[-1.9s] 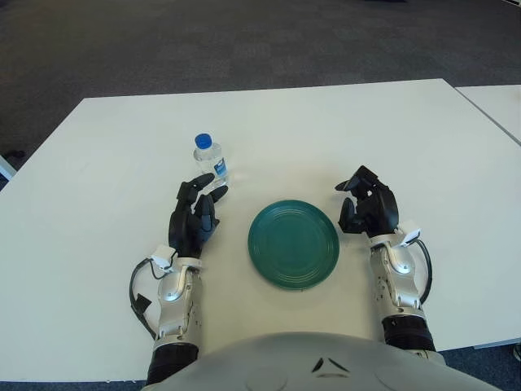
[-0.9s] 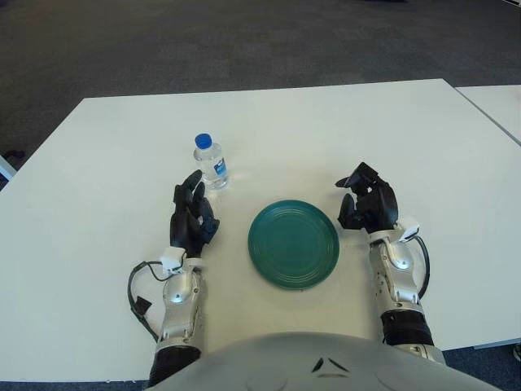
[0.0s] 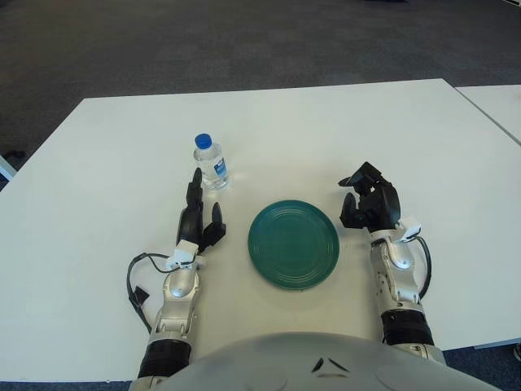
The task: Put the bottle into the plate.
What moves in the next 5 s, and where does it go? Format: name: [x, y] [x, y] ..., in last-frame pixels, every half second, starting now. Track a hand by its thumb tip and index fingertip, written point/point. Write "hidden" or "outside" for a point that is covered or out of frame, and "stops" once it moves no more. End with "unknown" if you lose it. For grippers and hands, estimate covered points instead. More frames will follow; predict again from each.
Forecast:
clear water bottle with blue cap: [211, 163] [211, 163] [211, 163] [211, 163] [210, 163] [211, 163] [211, 163] [211, 163] [211, 162] [215, 159] [221, 155]
hand on the left: [217, 203]/[199, 168] [219, 198]/[197, 166] [221, 191]/[196, 163] [218, 183]/[191, 160] [208, 177]/[182, 157] [206, 173]/[179, 157] [214, 167]/[180, 153] [222, 167]/[186, 155] [230, 163]/[192, 153] [237, 159]/[198, 149] [242, 155]/[203, 144]
hand on the right: [350, 192]/[338, 183] [352, 192]/[341, 183] [359, 189]/[346, 180] [367, 187]/[352, 178] [370, 187]/[355, 178] [370, 187]/[356, 178] [370, 187]/[355, 178] [367, 188]/[352, 179] [364, 190]/[350, 181] [361, 195]/[345, 184] [357, 200]/[340, 187]

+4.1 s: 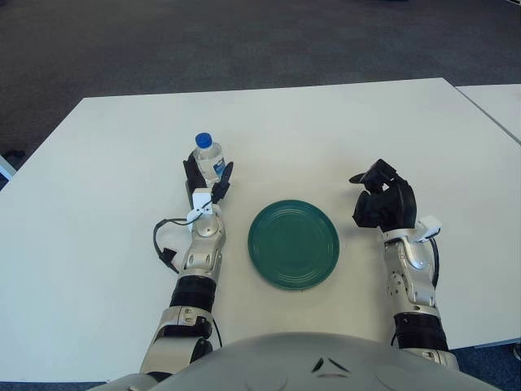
clear water bottle with blue cap: [211, 162] [217, 158] [222, 155] [225, 153] [223, 151] [225, 148] [230, 149] [233, 152] [244, 160] [247, 165] [255, 171]
hand on the left: [232, 162]/[193, 152] [238, 158]/[199, 148] [244, 154]/[204, 144] [245, 150]/[207, 140] [243, 146]/[208, 139] [242, 145]/[212, 140] [245, 148]/[219, 139] [248, 151]/[224, 139] [259, 161]/[237, 144] [263, 169]/[243, 147] [271, 177]/[254, 151]
hand on the right: [364, 191]/[349, 181] [360, 196]/[344, 184] [356, 201]/[339, 188] [354, 206]/[337, 191] stops

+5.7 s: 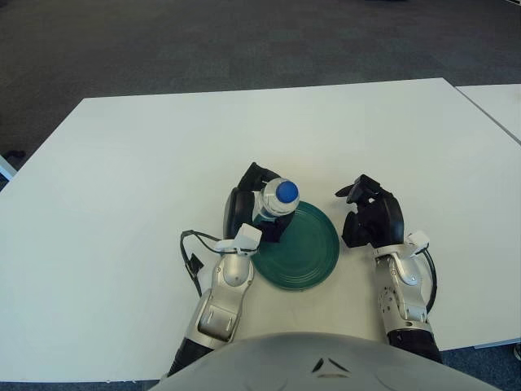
clear water bottle with blue cap: [276, 200] [284, 212] [283, 223] [287, 224] [292, 224] [294, 224] [296, 227] [302, 230] stops
hand on the left: [294, 212]/[282, 179] [301, 226]/[291, 191] [299, 238]/[292, 202] [303, 241]/[295, 203] [308, 241]/[300, 203] [310, 241]/[302, 203] [313, 244]/[305, 205] [320, 249]/[308, 205] [320, 246]/[306, 195] [316, 244]/[300, 184] [314, 241]/[293, 176]

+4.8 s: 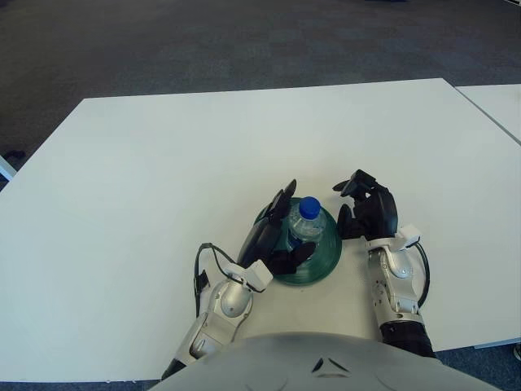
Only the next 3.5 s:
hand on the left: [315, 244]/[295, 179] [313, 238]/[290, 171] [271, 213]/[251, 171] [250, 200]/[236, 167] [231, 189]/[226, 167] [228, 188]/[234, 177] [238, 188]/[239, 182] [246, 191]/[246, 184]
hand on the right: [344, 204]/[332, 189] [344, 204]/[332, 189] [346, 205]/[334, 189] [349, 203]/[336, 187] [351, 202]/[337, 186] [355, 201]/[340, 185] [358, 198]/[342, 182] [359, 198]/[343, 182]

